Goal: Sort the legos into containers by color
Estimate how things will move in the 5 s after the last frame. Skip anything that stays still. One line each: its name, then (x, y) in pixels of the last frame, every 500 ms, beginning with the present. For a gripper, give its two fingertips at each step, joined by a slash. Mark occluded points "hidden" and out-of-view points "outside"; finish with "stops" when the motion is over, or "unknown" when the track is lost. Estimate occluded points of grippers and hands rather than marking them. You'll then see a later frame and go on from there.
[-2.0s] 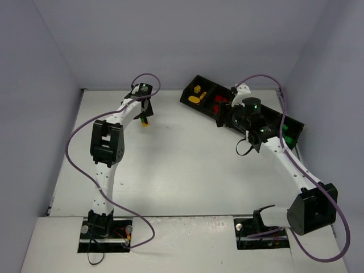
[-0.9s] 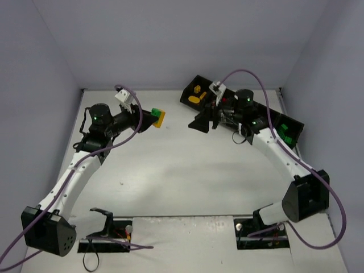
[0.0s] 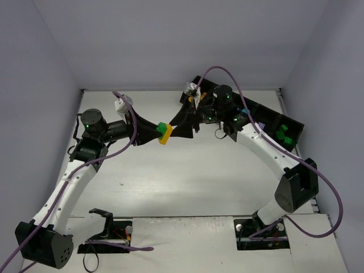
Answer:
green lego brick: (162, 130) (162, 130) (162, 130) (162, 130) (163, 131) (163, 132) (164, 134) (159, 134) (156, 135) stops
yellow lego brick: (166, 134) (166, 135) (166, 135) (165, 134) (165, 136) (165, 137) (172, 134) (186, 109) (198, 91) (200, 93) (201, 93)
robot's left gripper: (160, 128)/(162, 132) (160, 128)/(162, 132) (160, 129)/(162, 132) (160, 129)/(162, 132) (161, 130)/(163, 134) (161, 131)/(163, 134) (161, 130)/(163, 134) (156, 126)/(159, 129) (152, 135)/(155, 137) (152, 136)/(155, 139) (150, 135)/(153, 139)
robot's right gripper: (169, 134)/(169, 125) (168, 136)/(168, 127) (171, 142)/(169, 132) (170, 140)/(168, 130) (167, 138)/(166, 128) (167, 137)/(166, 132) (180, 144)/(180, 140) (185, 107)/(188, 103) (196, 91)/(201, 88) (193, 93)/(205, 87) (180, 97)/(188, 92)

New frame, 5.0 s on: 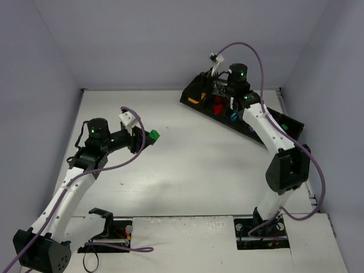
green lego brick: (154, 136) (159, 138) (159, 137) (168, 133) (202, 123) (236, 123) (269, 133) (278, 136) (277, 135) hidden hidden
robot's left gripper: (150, 135)/(154, 139) (154, 137)/(157, 142) (155, 135)/(158, 141) (158, 135)/(161, 140) (151, 127)/(162, 142) (140, 139)/(157, 144) (136, 148)/(154, 149) (131, 150)/(149, 150) (103, 140)/(124, 138) (81, 144)/(103, 140) (83, 145)/(105, 141)
robot's right gripper: (182, 94)/(190, 89) (162, 131)/(168, 129) (160, 135)/(164, 133) (158, 138)/(162, 138) (168, 132)/(170, 132) (261, 113)/(266, 114) (277, 124)/(286, 128) (270, 113)/(290, 122) (273, 101)/(301, 106) (271, 115)/(299, 119) (271, 122)/(300, 125)

